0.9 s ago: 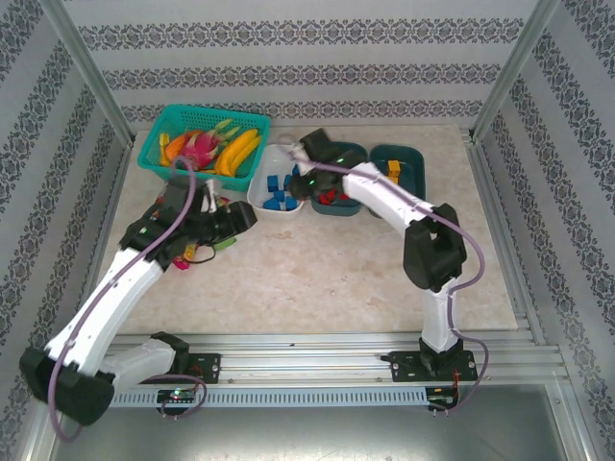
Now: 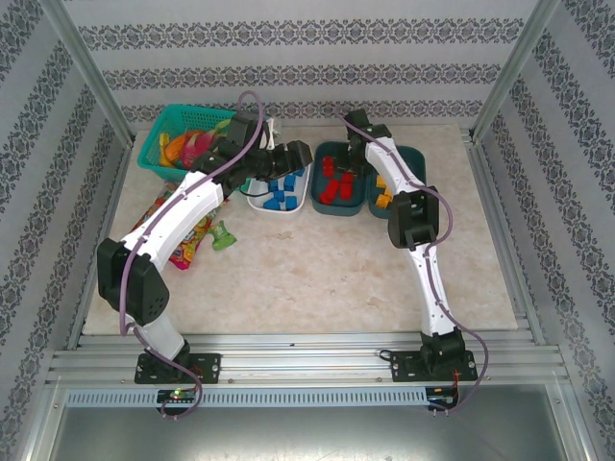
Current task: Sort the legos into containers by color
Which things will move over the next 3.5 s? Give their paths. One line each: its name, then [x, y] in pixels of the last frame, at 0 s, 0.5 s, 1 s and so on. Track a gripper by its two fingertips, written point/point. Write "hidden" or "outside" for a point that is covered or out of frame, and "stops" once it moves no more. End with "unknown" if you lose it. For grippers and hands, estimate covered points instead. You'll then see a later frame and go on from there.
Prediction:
robot's left gripper: [291, 167]/[311, 158] [285, 168]/[306, 160] [243, 197]/[267, 189] [213, 226]/[247, 215] [159, 243]/[196, 240] [174, 231]/[207, 230] [176, 222]/[209, 219] [176, 220]/[209, 217]
robot's right gripper: [342, 171]/[354, 173] [334, 157]/[351, 160] [360, 184]/[388, 188] [385, 239]/[421, 246] [407, 235]/[442, 238] [408, 212]/[442, 216] [402, 213]/[435, 215] [403, 208]/[435, 211]

